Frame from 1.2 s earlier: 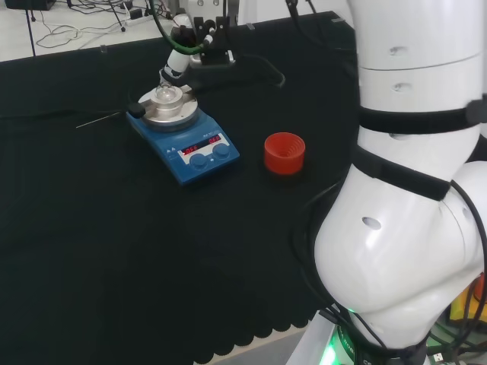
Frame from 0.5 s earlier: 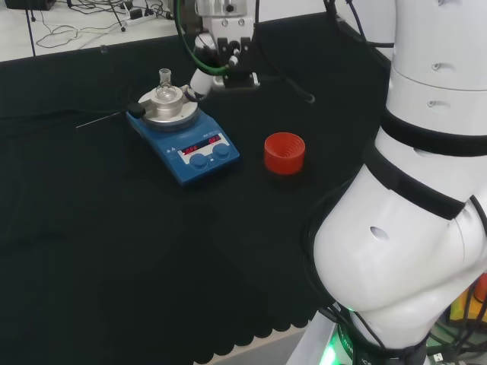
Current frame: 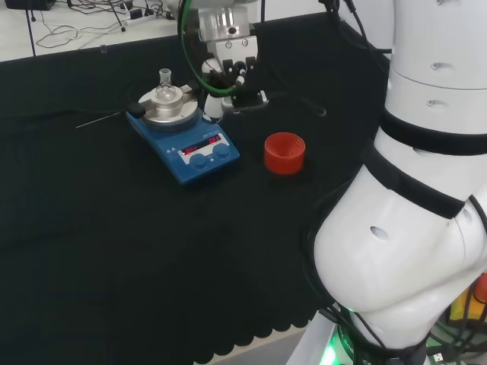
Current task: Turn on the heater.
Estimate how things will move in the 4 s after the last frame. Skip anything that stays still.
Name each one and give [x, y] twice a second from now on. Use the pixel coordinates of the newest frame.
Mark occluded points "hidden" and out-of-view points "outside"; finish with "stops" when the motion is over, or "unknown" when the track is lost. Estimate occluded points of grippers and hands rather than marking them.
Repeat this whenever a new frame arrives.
robot's hand: [219, 115] [225, 132] [225, 144] [224, 151] [224, 157] [223, 159] stops

